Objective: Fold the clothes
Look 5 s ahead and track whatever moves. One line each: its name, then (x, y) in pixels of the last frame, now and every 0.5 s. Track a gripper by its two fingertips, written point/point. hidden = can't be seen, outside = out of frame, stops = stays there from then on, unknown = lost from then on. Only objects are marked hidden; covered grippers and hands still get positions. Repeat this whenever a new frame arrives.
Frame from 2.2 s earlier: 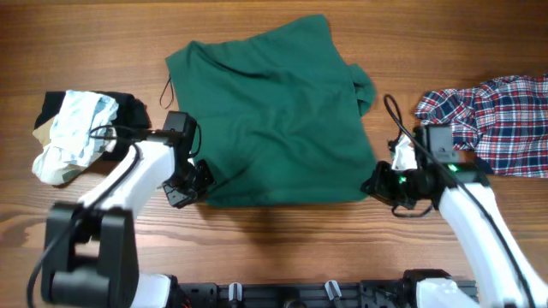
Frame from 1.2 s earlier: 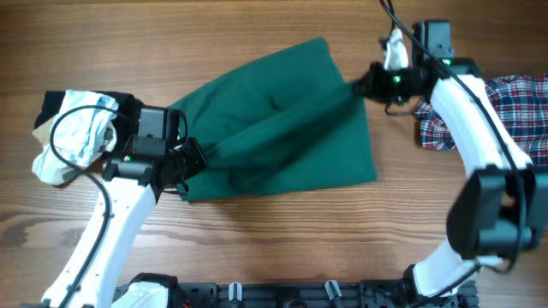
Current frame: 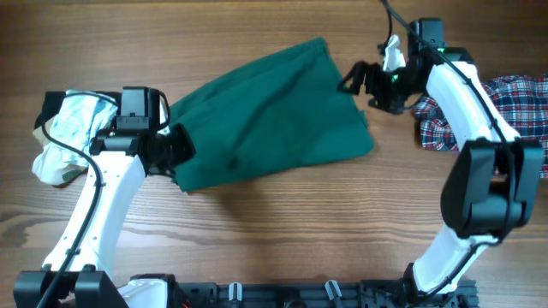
dark green garment: (272, 123) (272, 123) (272, 123) (270, 122) (269, 123) (271, 123) (272, 118) (251, 112) (271, 110) (279, 111) (281, 114)
robot's left gripper: (181, 153)/(190, 148) (184, 185)/(209, 170) (186, 187)/(210, 169) (186, 187)/(210, 169) (167, 179)/(189, 153) (168, 162)/(188, 140) (198, 153)/(199, 153) (177, 105)/(177, 104) (249, 80)/(249, 80) (291, 99)/(309, 100) (272, 97)/(295, 96)
robot's right gripper: (340, 88)/(369, 101) (349, 118)/(384, 128) (335, 137)/(365, 149) (339, 122)/(366, 135) (356, 121)/(382, 137) (356, 122)/(383, 138) (358, 123)/(384, 138) (373, 106)/(403, 119) (372, 115)/(401, 129) (368, 120)/(397, 134) (367, 123)/(397, 135)

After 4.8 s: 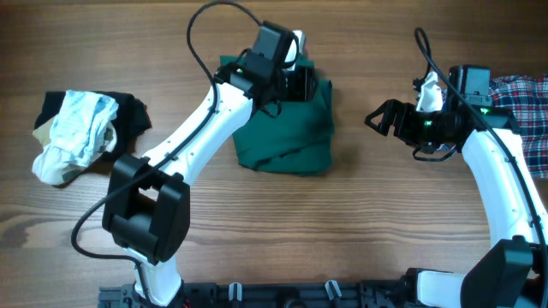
dark green garment: (281, 115) (281, 112) (281, 110) (281, 110) (281, 110) (279, 110) (293, 123) (308, 133) (321, 129) (335, 126) (319, 142)
robot's left gripper: (297, 84)/(317, 84) (225, 94)/(253, 89) (220, 117)/(246, 111) (217, 112)/(242, 106) (214, 104)/(243, 98) (214, 103)/(243, 98) (214, 106)/(242, 101) (216, 107)/(244, 102) (253, 95)/(276, 99) (260, 107)/(277, 113) (248, 159)/(248, 159)
robot's right gripper: (368, 121)/(397, 134) (349, 132)/(381, 142) (340, 140)/(372, 149) (317, 146)/(348, 161) (290, 152)/(315, 178) (285, 134)/(304, 163) (290, 147)/(291, 149) (361, 165)/(362, 165) (357, 156)/(393, 169) (359, 149)/(396, 164) (359, 156)/(396, 172)

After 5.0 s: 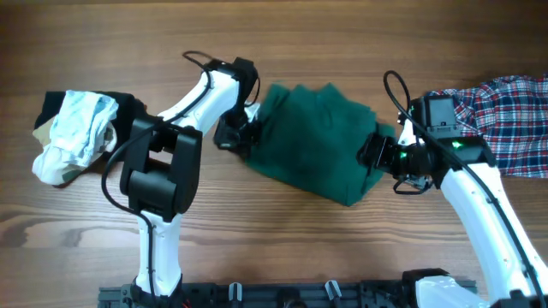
dark green garment: (319, 142) (308, 146) (323, 135) (331, 134) (343, 145) (342, 147) (338, 146) (334, 146) (341, 154) (332, 159) (312, 170)
robot's left gripper: (248, 159)/(248, 159) (245, 167)/(245, 167) (251, 165)/(251, 165) (219, 131)/(230, 127) (255, 114)/(266, 112) (316, 116)/(325, 118) (287, 133)/(290, 133) (286, 134)/(290, 134) (289, 126)/(292, 126) (230, 78)/(235, 77) (205, 74)/(210, 73)
robot's right gripper: (359, 156)/(396, 172) (334, 145)/(365, 157) (365, 143)/(365, 143) (356, 118)/(356, 118) (357, 136)/(399, 143) (372, 163)/(405, 184) (371, 168)/(398, 195) (367, 154)/(367, 154) (385, 153)/(386, 153) (359, 157)/(360, 157) (330, 170)/(331, 170)

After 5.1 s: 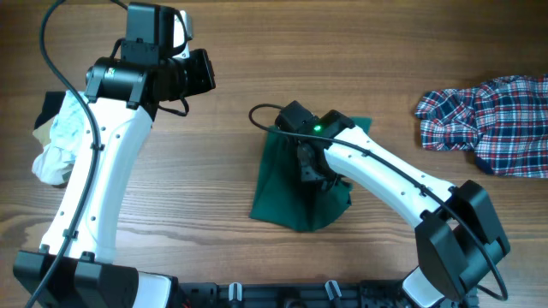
dark green garment: (307, 175) (324, 167) (342, 160) (342, 164) (342, 163) (340, 163) (339, 163) (339, 163) (339, 163) (330, 165) (323, 167)
robot's left gripper: (205, 75)/(210, 73) (205, 75)/(210, 74) (205, 78)/(210, 76) (205, 75)/(211, 73) (209, 75)/(214, 74) (217, 77)/(221, 77) (215, 78)/(223, 77) (215, 92)/(237, 89) (256, 109)/(280, 110) (238, 101)/(261, 99) (230, 100)/(253, 98)
robot's right gripper: (327, 172)/(328, 172) (388, 142)/(389, 142) (344, 160)/(352, 156) (320, 176)/(344, 167) (356, 139)/(356, 139) (304, 162)/(304, 162) (345, 170)/(345, 170) (329, 175)/(336, 176) (382, 167)/(384, 168) (368, 200)/(369, 200) (285, 187)/(285, 188)

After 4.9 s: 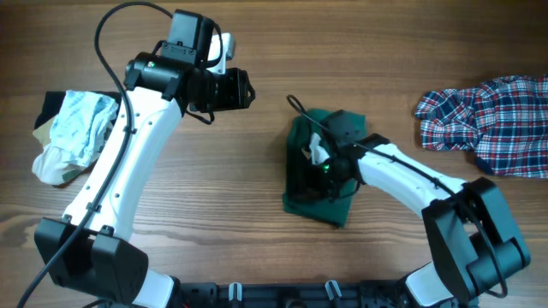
dark green garment: (323, 167) (323, 167) (323, 167) (324, 167) (327, 169) (324, 160) (298, 133) (233, 86) (141, 63) (82, 87) (91, 108)
robot's left gripper: (230, 98)/(253, 95) (226, 107)/(254, 105) (276, 164)/(305, 159) (281, 173)/(310, 169) (308, 183)/(331, 177) (317, 182)/(318, 182) (297, 138)/(298, 138) (233, 89)/(234, 88) (114, 50)/(115, 50) (77, 84)/(78, 83) (81, 140)/(99, 116)
robot's right gripper: (289, 195)/(290, 195) (339, 183)/(341, 184) (348, 160)/(350, 161) (347, 164)/(347, 164) (347, 165)/(347, 165) (355, 164)/(355, 164) (374, 128)/(376, 129) (374, 131)/(376, 132) (375, 140)/(376, 140) (376, 147)/(376, 147) (376, 146)/(376, 146)

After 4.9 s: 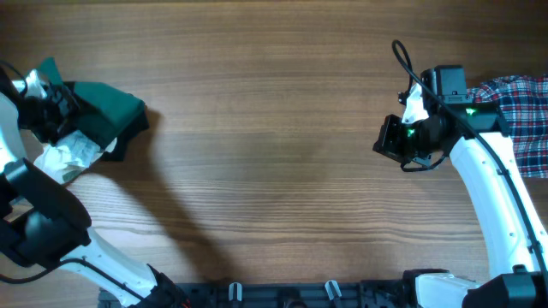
dark green garment: (94, 107) (86, 110) (89, 115) (91, 121) stops
robot's left gripper: (79, 126)/(95, 109) (90, 142)/(100, 114) (44, 67)/(45, 66) (89, 117)/(89, 116) (59, 114)/(59, 114) (84, 151)/(85, 149) (116, 102)/(150, 102) (124, 105)/(178, 111) stops
robot's right gripper: (376, 148)/(376, 148) (376, 139)/(377, 139) (376, 139)/(377, 139) (372, 135)/(373, 135) (371, 134)/(371, 135) (370, 131)/(371, 131) (359, 94)/(397, 78) (361, 106)/(399, 87) (409, 129)/(470, 107) (381, 182)/(428, 168) (370, 192)/(412, 179)

